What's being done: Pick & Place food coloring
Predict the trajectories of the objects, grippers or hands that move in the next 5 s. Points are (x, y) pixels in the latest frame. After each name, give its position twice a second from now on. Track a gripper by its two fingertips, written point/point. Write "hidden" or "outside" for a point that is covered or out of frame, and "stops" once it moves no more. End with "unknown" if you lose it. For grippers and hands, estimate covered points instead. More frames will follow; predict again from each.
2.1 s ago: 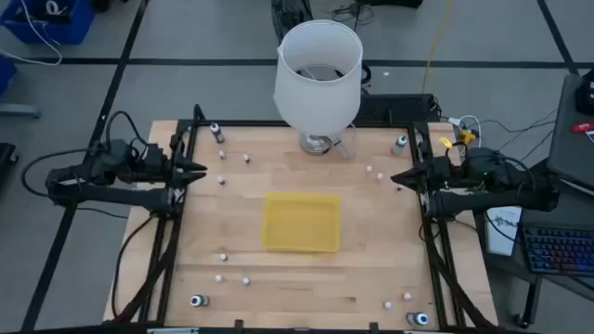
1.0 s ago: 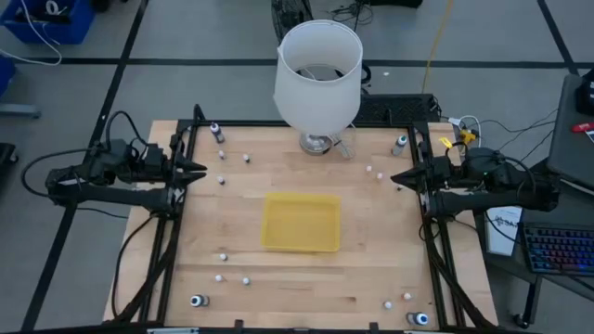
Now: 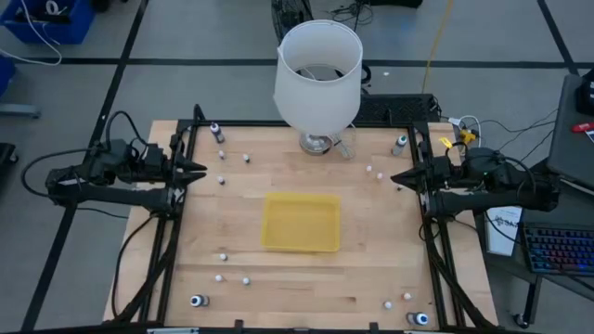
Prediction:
robot's right gripper: (390, 177)/(390, 177) (390, 177)/(390, 177) (390, 176)/(390, 176) (389, 177)/(389, 177) (390, 176)/(390, 176) (389, 176)/(389, 176) (389, 177)/(389, 177) (386, 178)/(386, 178) (365, 205)/(367, 196) (396, 261)/(404, 255) (410, 288)/(419, 283)

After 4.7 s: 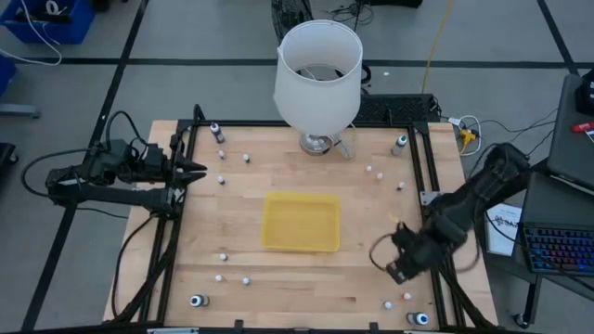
robot's right gripper: (406, 275)/(414, 270) (407, 293)/(416, 287) (407, 297)/(416, 292) (404, 300)/(413, 295) (405, 298)/(414, 293) (404, 298)/(413, 294) (405, 300)/(414, 296) (409, 299)/(412, 297) (404, 285)/(406, 283) (372, 246)/(374, 244) (327, 212)/(328, 209)

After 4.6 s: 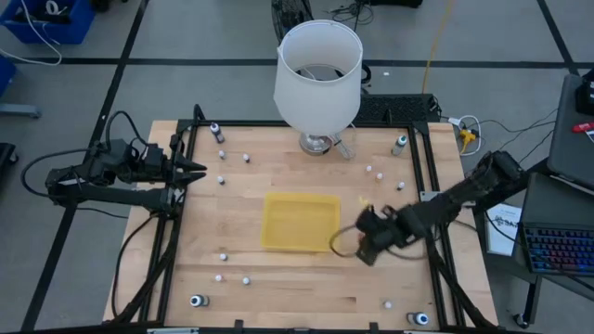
robot's right gripper: (364, 238)/(366, 236) (323, 211)/(323, 208) (321, 220)/(321, 219) (333, 222)/(333, 221) (372, 266)/(375, 259) (386, 305)/(394, 296) (384, 308)/(391, 300) (381, 311)/(387, 303) (384, 311)/(391, 303) (385, 309)/(390, 303) (355, 278)/(356, 275)

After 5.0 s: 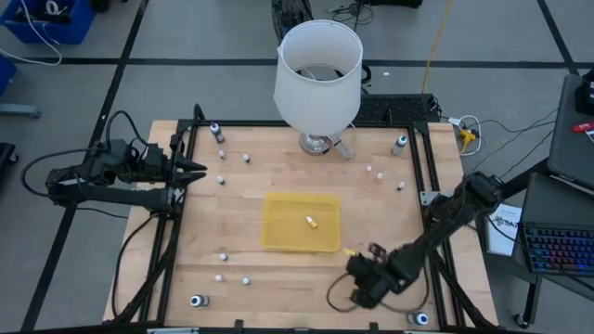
robot's right gripper: (355, 278)/(356, 275) (320, 199)/(321, 195) (325, 200)/(324, 197) (319, 204)/(318, 201) (326, 212)/(326, 209) (323, 213)/(323, 205) (339, 228)/(341, 221) (375, 272)/(381, 269) (425, 318)/(433, 315) (420, 316)/(428, 313) (419, 316)/(427, 313)

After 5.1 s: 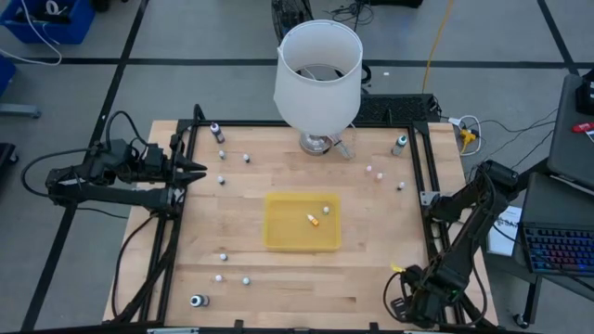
robot's right gripper: (420, 315)/(427, 312) (414, 316)/(421, 313) (415, 309)/(421, 305) (386, 280)/(391, 276) (389, 290)/(398, 282) (403, 310)/(415, 303) (416, 326)/(430, 320) stops

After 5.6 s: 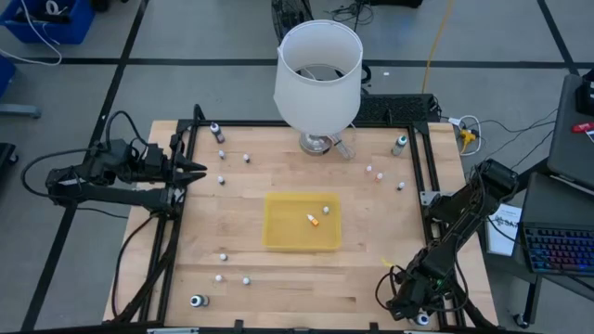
large blue-capped bottle: (418, 318) (418, 319) (418, 320) (400, 315) (368, 285) (361, 266) (350, 246) (331, 229) (321, 227) hidden hidden
robot's right gripper: (416, 323)/(428, 318) (415, 322)/(427, 317) (417, 323)/(424, 320) (395, 312)/(401, 309) (358, 274)/(361, 271) (352, 256)/(354, 252) (346, 239)/(348, 234) (323, 218)/(323, 211) (312, 230)/(312, 224) (321, 240)/(321, 233) (325, 242)/(326, 236)

